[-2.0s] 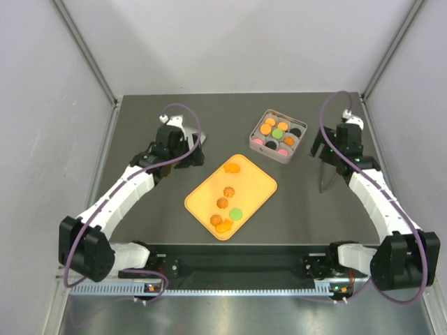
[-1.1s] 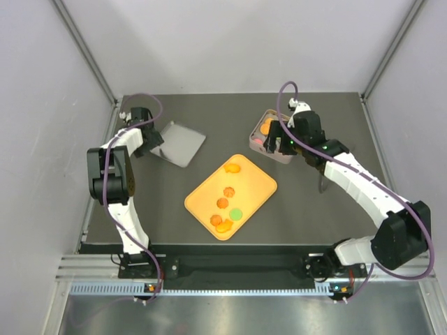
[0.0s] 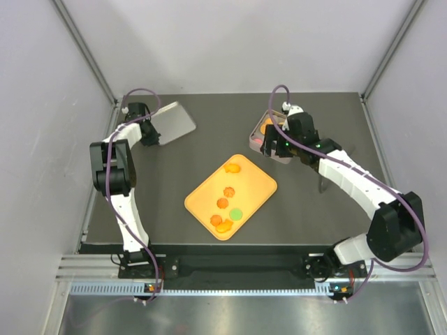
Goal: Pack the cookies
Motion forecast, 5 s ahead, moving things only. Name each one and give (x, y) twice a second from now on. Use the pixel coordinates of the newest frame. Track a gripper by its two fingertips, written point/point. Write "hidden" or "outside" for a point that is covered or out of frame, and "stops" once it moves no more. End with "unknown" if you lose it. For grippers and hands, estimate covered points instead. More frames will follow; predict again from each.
pink tin lid with rabbit picture: (171, 124) (177, 130) (183, 131) (204, 131) (217, 132) (229, 131) (236, 125) (239, 125) (238, 128) (239, 125) (238, 117)
robot's left gripper: (157, 143)/(157, 143) (161, 148)/(161, 148) (165, 151)/(165, 151) (184, 152)/(184, 152) (192, 154)/(192, 154) (194, 130)/(215, 135) (220, 147)/(237, 168) (226, 137)/(240, 154) (238, 130)/(245, 142) (246, 132)/(247, 134) (247, 122)/(248, 124)
robot's right gripper: (262, 149)/(283, 149) (246, 143)/(265, 142) (221, 132)/(236, 135) (214, 128)/(228, 132) (222, 129)/(223, 130) (237, 125)/(238, 126) (243, 120)/(244, 121) (247, 121)/(248, 122) (245, 125)/(246, 126) (246, 120)/(251, 125) (276, 105)/(290, 114)

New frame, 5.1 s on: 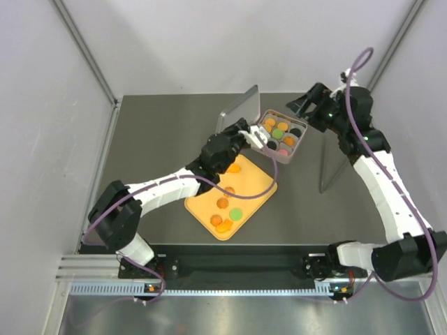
pink tin lid with rabbit picture: (238, 115) (231, 96) (237, 100) (241, 106) (241, 111) (241, 115) (249, 119) (261, 124) (271, 128) (273, 131) (272, 132)
robot's left gripper: (243, 118)/(245, 120) (228, 86)/(231, 87) (235, 96)/(236, 96) (235, 97)/(236, 97) (236, 102)/(236, 101) (234, 105)/(234, 105) (240, 112)/(241, 111) (257, 117)/(257, 116) (265, 120)/(265, 119) (266, 122)/(267, 121) (266, 124)/(266, 123)
robot's right gripper: (288, 104)/(304, 114) (301, 134)/(313, 141) (299, 131)/(309, 135) (298, 136)/(306, 139) (298, 138)/(298, 138) (295, 136)/(295, 136) (289, 129)/(301, 132) (292, 125)/(309, 132) (284, 128)/(301, 136) (283, 130)/(299, 138) (281, 133)/(296, 141)

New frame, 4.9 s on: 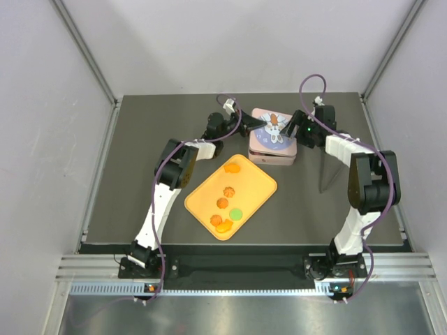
robot's left gripper: (266, 124)/(266, 122) (267, 124)/(267, 122) (267, 124)/(267, 123) (268, 126)/(268, 125) (264, 126)/(264, 124) (261, 126)/(262, 123) (254, 125)/(254, 121) (248, 126)/(248, 122) (242, 126)/(242, 122) (236, 129)/(237, 123) (234, 133)/(238, 127)
robot's right gripper: (281, 133)/(297, 140) (281, 133)/(296, 140) (281, 133)/(296, 140) (281, 135)/(295, 141) (285, 136)/(292, 140) (285, 136)/(292, 140) (284, 137)/(292, 141) (283, 137)/(291, 141) stops

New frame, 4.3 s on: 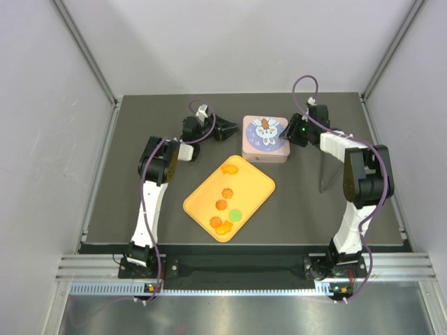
pink tin lid with rabbit picture: (265, 135) (265, 135) (265, 135) (265, 135) (264, 135) (262, 134) (260, 132) (258, 131) (256, 132) stops
pink tin box of cookies: (265, 140) (265, 140) (265, 140) (265, 140) (264, 139) (262, 138) (260, 136) (258, 135) (256, 136) stops
robot's left gripper: (238, 128)/(238, 124) (235, 129)/(238, 123) (235, 140)/(242, 134) (233, 144)/(240, 137) (230, 139)/(240, 129) (232, 124)/(244, 115) (234, 126)/(243, 119) (236, 120)/(239, 118) (234, 122)/(236, 120) (233, 122)/(235, 120) (225, 127)/(237, 121)
robot's right gripper: (280, 137)/(288, 141) (278, 137)/(288, 141) (275, 136)/(287, 140) (271, 136)/(286, 139) (269, 136)/(286, 139) (267, 135)/(284, 137) (266, 133)/(282, 136) (264, 133)/(280, 135) (265, 134)/(278, 136) (271, 135)/(278, 137) (271, 137)/(288, 141)

